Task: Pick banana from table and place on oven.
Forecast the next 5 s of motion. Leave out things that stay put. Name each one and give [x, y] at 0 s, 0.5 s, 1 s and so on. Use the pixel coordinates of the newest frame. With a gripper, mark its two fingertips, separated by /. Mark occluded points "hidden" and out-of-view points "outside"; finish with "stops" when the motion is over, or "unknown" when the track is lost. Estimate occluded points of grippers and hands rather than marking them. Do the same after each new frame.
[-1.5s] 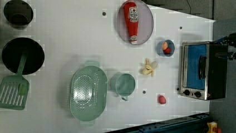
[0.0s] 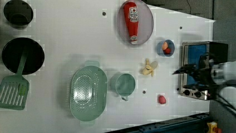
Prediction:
peeled toy banana: [149, 68] [149, 68] [149, 69] [147, 78] [150, 73] [171, 72] [207, 77] [221, 78] [230, 78] [227, 77] [222, 77]
robot gripper: [173, 74]/[181, 86] [168, 65]/[175, 77] [153, 63]/[161, 75] [145, 72]/[152, 80] [151, 69]/[155, 73] [172, 68]/[176, 72] [207, 71]/[210, 75] [222, 72]/[224, 76] [230, 72]/[232, 76] [230, 71]/[234, 77] [229, 69]/[235, 78]

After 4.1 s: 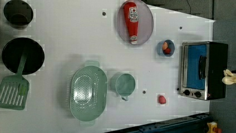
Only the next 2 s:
peeled toy banana: [231, 78] [226, 77] [221, 77] [217, 76] [216, 76]
robot gripper: [231, 72]/[234, 76] [230, 70]/[235, 77] [228, 69]/[235, 78] [227, 67]/[235, 79] [222, 55]/[231, 67]

